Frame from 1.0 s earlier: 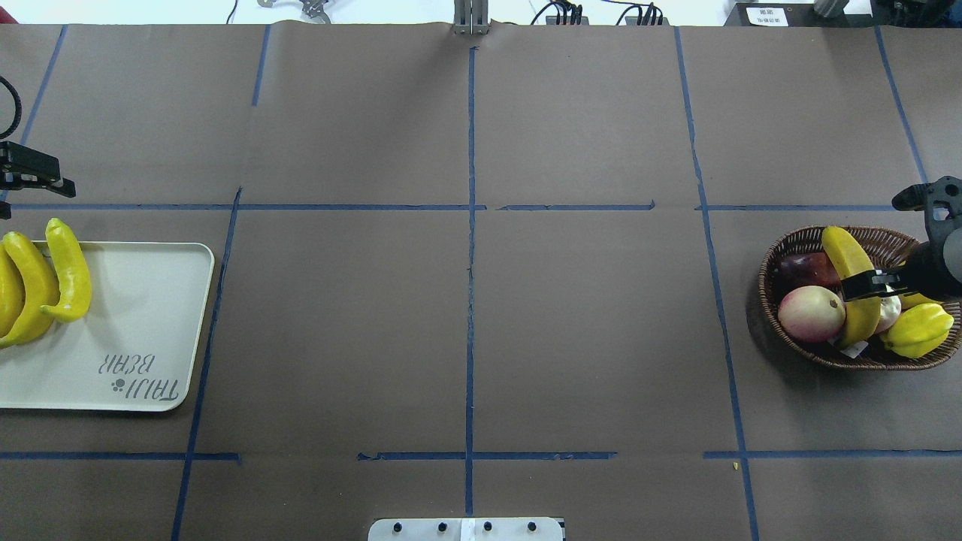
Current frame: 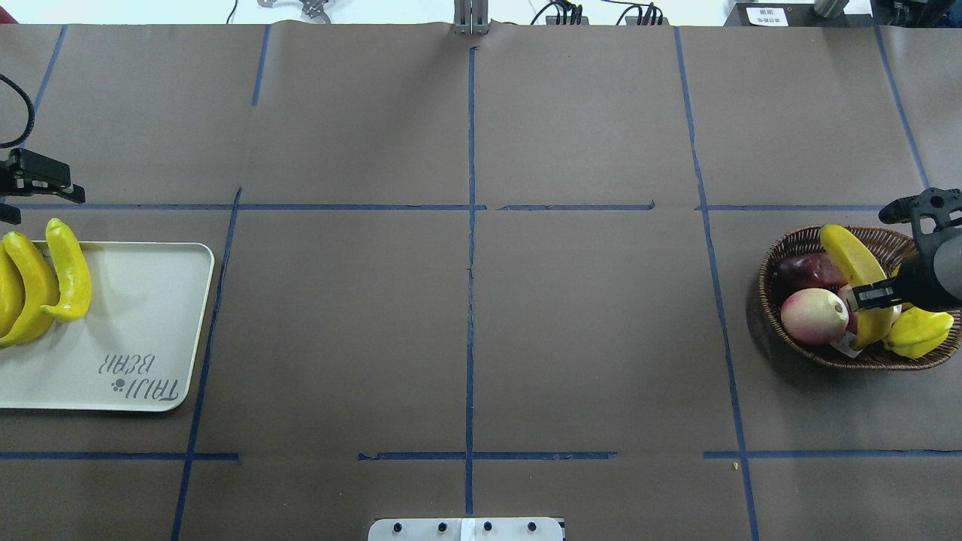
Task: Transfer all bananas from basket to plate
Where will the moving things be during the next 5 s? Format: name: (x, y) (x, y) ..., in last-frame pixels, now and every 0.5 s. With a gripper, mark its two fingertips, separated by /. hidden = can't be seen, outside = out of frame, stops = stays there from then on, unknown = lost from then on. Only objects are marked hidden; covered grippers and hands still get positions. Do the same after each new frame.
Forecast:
yellow banana: (863, 281) (853, 257) (761, 209) (653, 209) (543, 225) (450, 243) (436, 258) (423, 261) (396, 260) (281, 255) (135, 291)
robot's left gripper: (21, 217)/(80, 198) (59, 213)/(116, 192) (213, 225)/(262, 194) (322, 217)/(367, 173) (388, 223)/(434, 174) (411, 224)/(456, 175) (420, 232)/(458, 192) (430, 221)/(446, 204) (402, 223)/(418, 206) (278, 220)/(293, 206) (142, 257)/(161, 246)
robot's right gripper: (850, 302)/(875, 298) (845, 281)/(868, 273) (756, 237)/(774, 228) (607, 216)/(626, 212) (477, 237)/(499, 236) (435, 263)/(458, 261) (418, 267)/(442, 265) (410, 263)/(455, 261) (438, 247)/(494, 246) (570, 205)/(619, 212) (668, 205)/(717, 204)

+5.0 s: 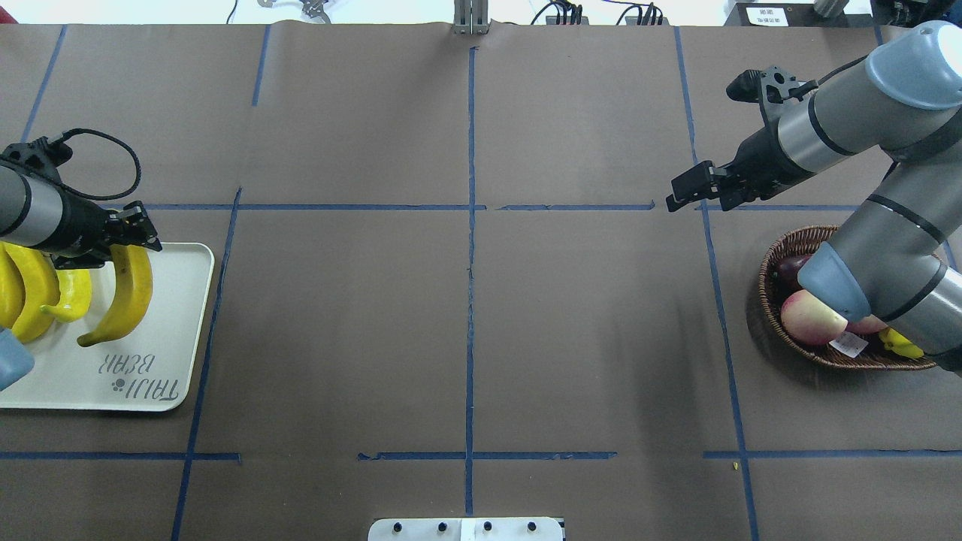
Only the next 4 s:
robot's left gripper: (139, 258)/(158, 247) (99, 270)/(120, 261) (37, 248)/(89, 229) outside outside outside outside outside outside
robot's right gripper: (672, 205)/(721, 204) (757, 211)/(805, 198) (808, 209)/(858, 197) (883, 211)/(933, 193) outside outside outside stops

